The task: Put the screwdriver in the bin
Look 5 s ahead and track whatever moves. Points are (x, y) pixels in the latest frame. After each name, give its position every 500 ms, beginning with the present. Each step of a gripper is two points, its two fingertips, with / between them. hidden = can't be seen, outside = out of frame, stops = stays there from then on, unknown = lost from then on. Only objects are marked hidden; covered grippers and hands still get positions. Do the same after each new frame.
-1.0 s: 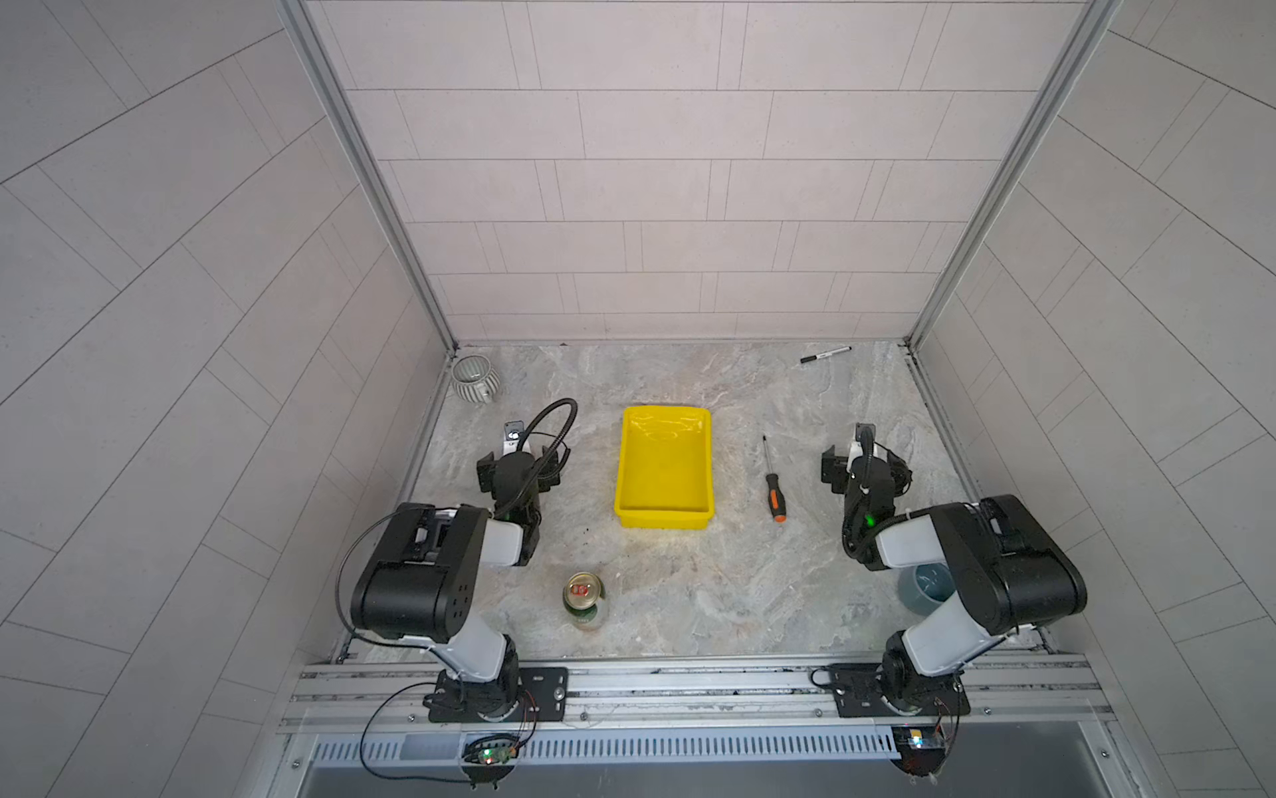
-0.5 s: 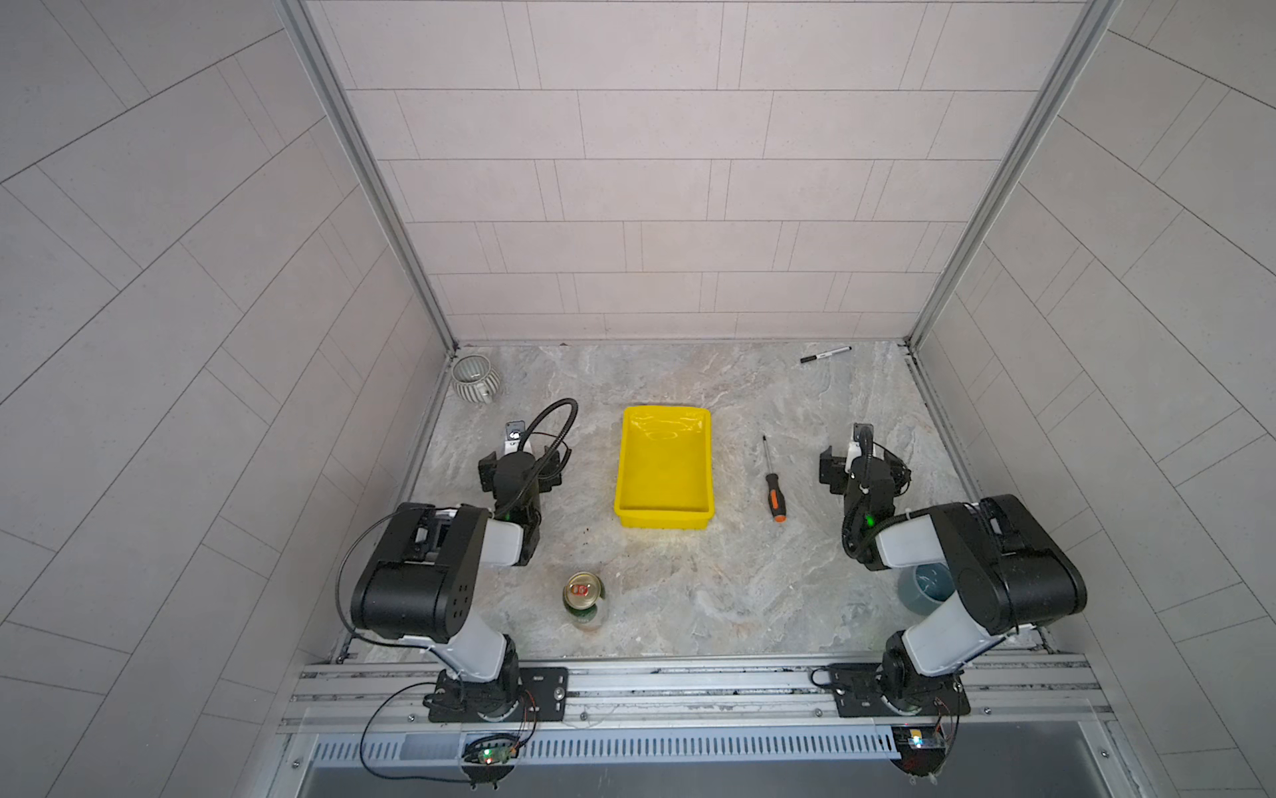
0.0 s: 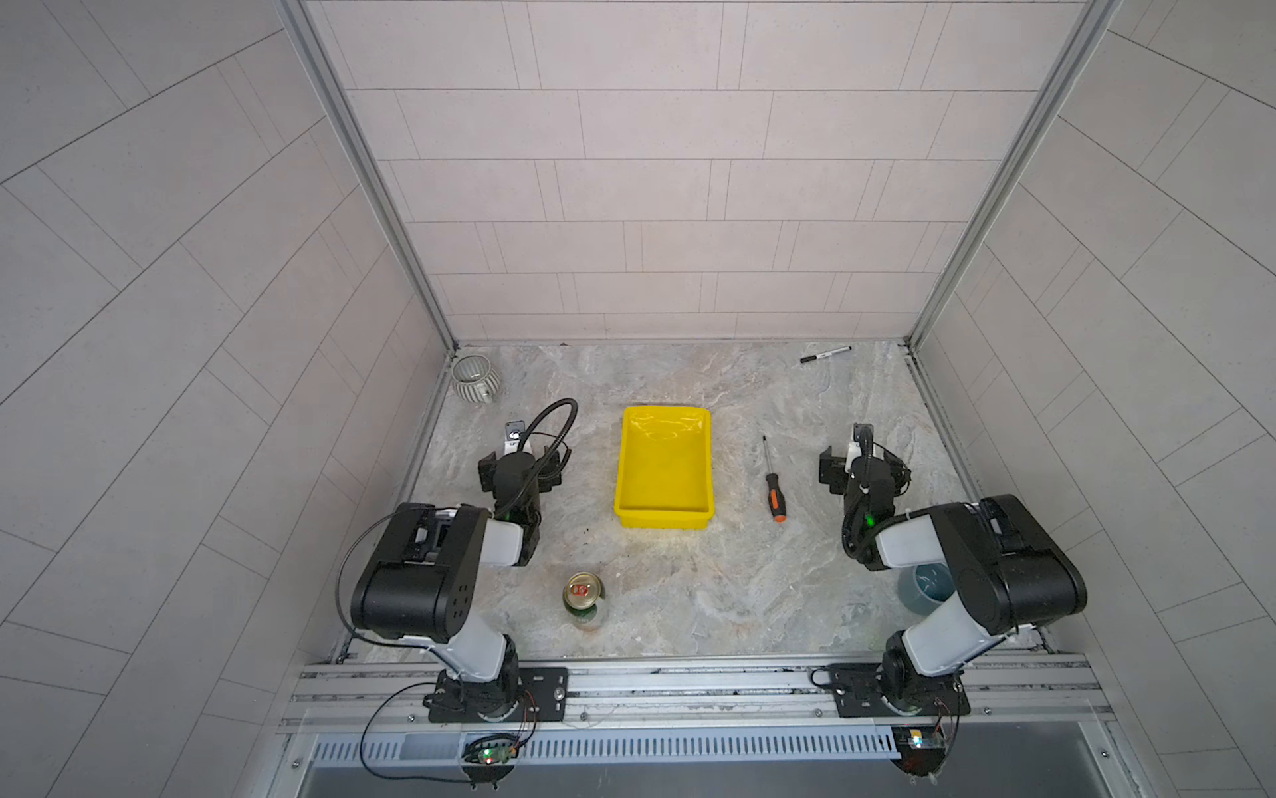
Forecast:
left gripper: (494, 453)/(552, 447) (515, 427)/(575, 428) (509, 485)/(572, 477) (501, 498)/(567, 486) (472, 522)/(540, 496) (463, 531)/(532, 499) (466, 532)/(532, 502) (492, 525)/(561, 508) (495, 518)/(567, 504) (484, 524)/(560, 507) (481, 527)/(558, 509)
right gripper: (831, 445)/(891, 451) (846, 430)/(910, 440) (834, 509)/(898, 510) (817, 515)/(880, 513) (811, 499)/(875, 498) (762, 485)/(803, 485) (760, 496)/(785, 496) (772, 499)/(790, 499) (732, 486)/(748, 486) (660, 483)/(676, 483) (631, 486)/(647, 486)

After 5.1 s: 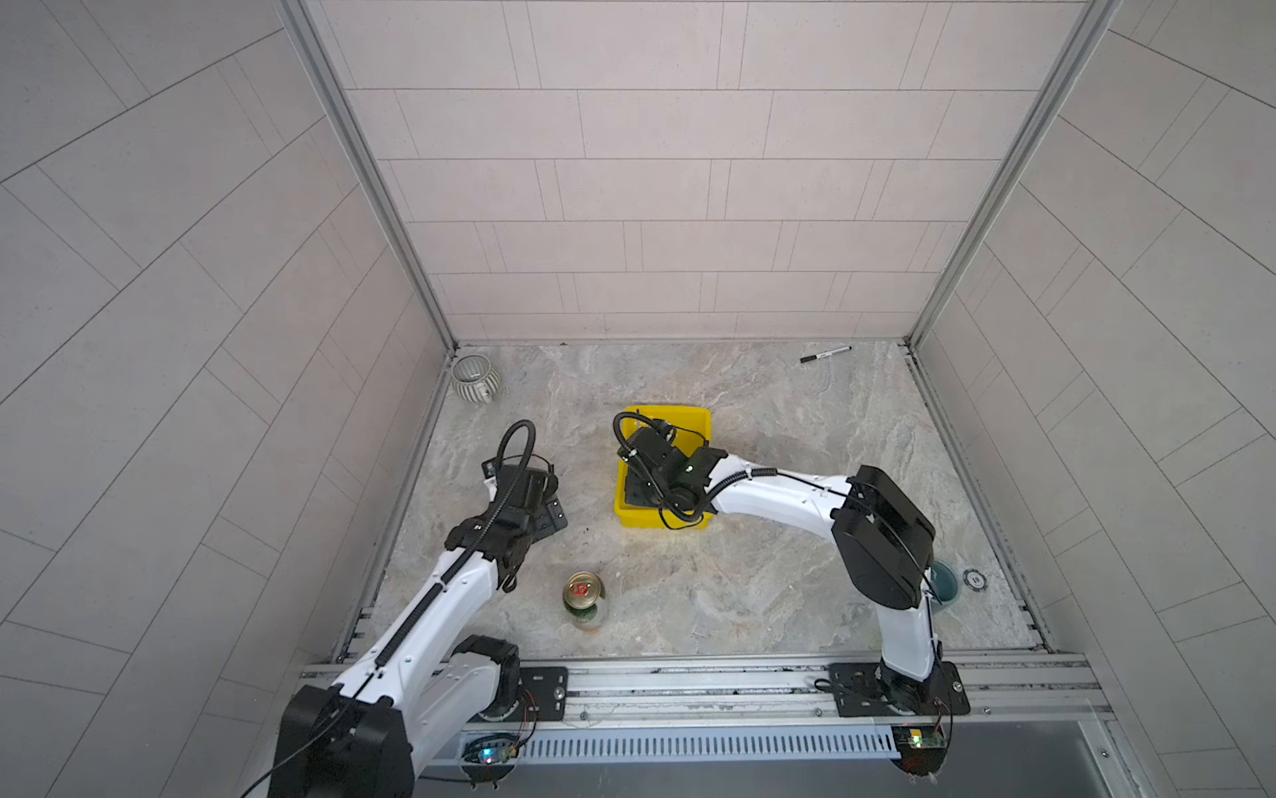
left gripper: (481, 527)/(558, 509) (481, 527)/(558, 509) (481, 527)/(559, 509) (483, 527)/(561, 509) (484, 527)/(562, 509) (486, 527)/(562, 511) (486, 527)/(562, 511) (488, 525)/(562, 511) (485, 485)/(556, 478) (485, 455)/(550, 450) (488, 451)/(549, 443)
right gripper: (628, 487)/(644, 487) (628, 489)/(646, 489) (636, 485)/(659, 485) (698, 468)/(731, 468) (818, 453)/(867, 453) (843, 469)/(901, 473) (825, 453)/(885, 457) (839, 447)/(897, 453) stops

